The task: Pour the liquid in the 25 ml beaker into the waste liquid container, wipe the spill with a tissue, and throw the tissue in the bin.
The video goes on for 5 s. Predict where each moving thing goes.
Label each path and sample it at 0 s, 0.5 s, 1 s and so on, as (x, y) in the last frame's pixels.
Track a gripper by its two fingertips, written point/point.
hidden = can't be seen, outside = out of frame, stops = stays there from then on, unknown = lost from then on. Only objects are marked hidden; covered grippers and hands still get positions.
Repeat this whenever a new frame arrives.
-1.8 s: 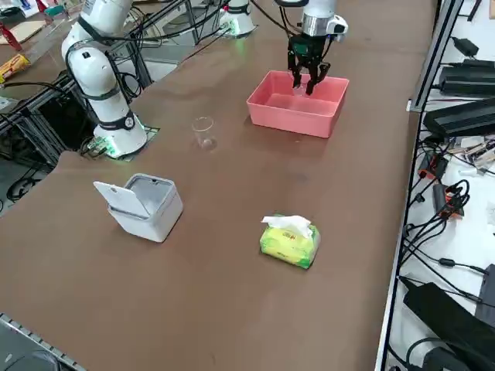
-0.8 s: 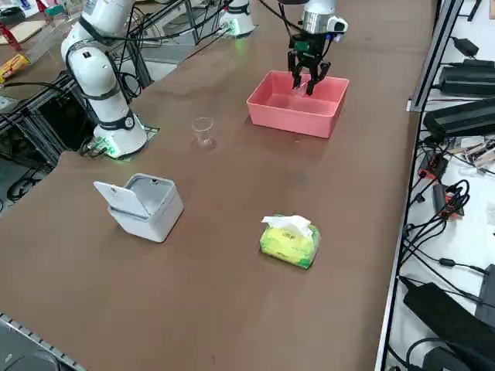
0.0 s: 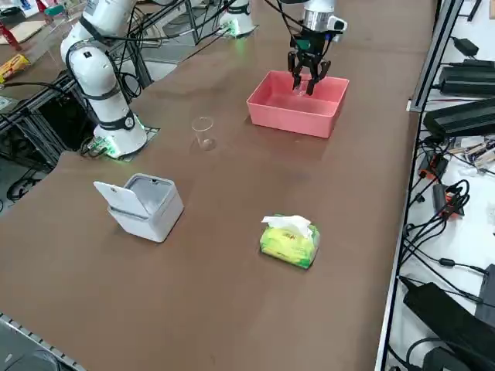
small clear glass beaker: (300, 88) (300, 89) (301, 86) (303, 80) (306, 75) hidden hidden hidden (271, 131) (270, 137) (269, 150)
gripper: (309, 94)/(297, 90) (308, 94)/(297, 91) (309, 93)/(298, 89) (314, 82)/(303, 79) (317, 76)/(305, 72) (312, 80)/(299, 75) (303, 95)/(290, 90) (296, 104)/(282, 100) (286, 117)/(272, 113) (275, 135)/(262, 131) (274, 148)/(261, 145)

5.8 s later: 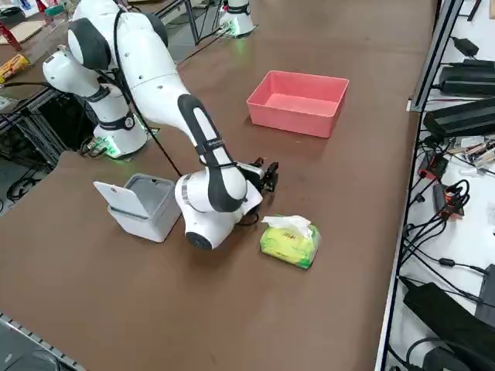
gripper: (275, 164)/(263, 161) (276, 168)/(263, 164) (278, 170)/(261, 165) (282, 173)/(257, 166) (280, 175)/(255, 168) (264, 185)/(239, 178) (251, 184)/(223, 176) (238, 187)/(212, 168) (250, 194)/(234, 164) (256, 205)/(253, 172) (265, 208)/(276, 177)

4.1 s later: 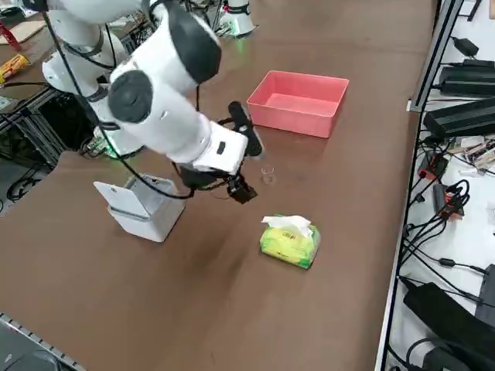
white tissue: (288, 224) (288, 224) (288, 224) (288, 224) (288, 224) (288, 224) (288, 225) (288, 226) (286, 221) (283, 216) (274, 196)
gripper: (252, 196)/(239, 165) (256, 207)/(257, 174) (270, 210)/(282, 179) (283, 226)/(296, 196) (281, 236)/(295, 207) (283, 241)/(294, 217) (287, 238)/(293, 224) (289, 234)/(293, 226) (291, 230)/(291, 229) (287, 221)/(287, 220) (274, 193)/(274, 192)

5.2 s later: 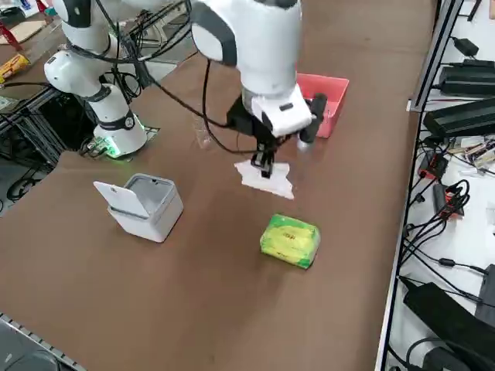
white tissue: (265, 179) (284, 153) (303, 127) (312, 114) hidden hidden hidden hidden hidden hidden hidden
gripper: (267, 171)/(268, 171) (285, 138)/(285, 138) (310, 114)/(310, 113) (314, 111)/(315, 110) (306, 121)/(306, 121) (298, 126)/(298, 126) (296, 126)/(296, 125) (297, 127)/(297, 127) (296, 135)/(297, 134) stops

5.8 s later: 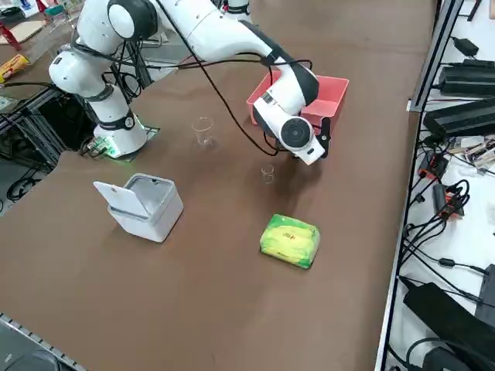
white tissue: hidden hidden hidden hidden (309, 152) (309, 150) (304, 148) (299, 146) (296, 144) (293, 143) (290, 142)
gripper: (299, 140)/(299, 139) (299, 140)/(299, 140) (302, 141)/(302, 141) (309, 148)/(309, 147) (313, 150)/(313, 149) (314, 147)/(314, 147) (312, 147)/(312, 146) (305, 145)/(305, 144) (299, 143)/(299, 142) (296, 141)/(296, 141) (295, 140)/(296, 139)

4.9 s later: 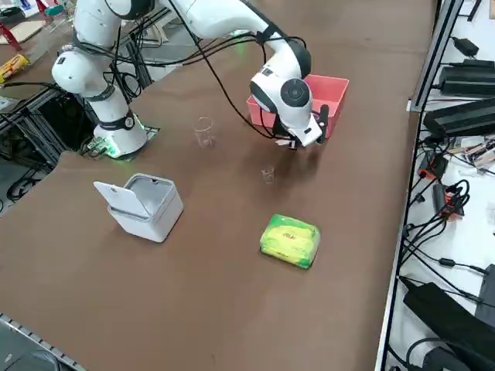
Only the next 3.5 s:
white tissue: (290, 142) (289, 141) (287, 140) (280, 140) (273, 139) (259, 132) (237, 129) (207, 129)
gripper: (296, 140)/(296, 140) (295, 139)/(295, 138) (292, 138)/(292, 137) (280, 143)/(280, 142) (272, 134)/(272, 133) (260, 128)/(260, 128) (243, 120)/(243, 120) (208, 123)/(209, 122)

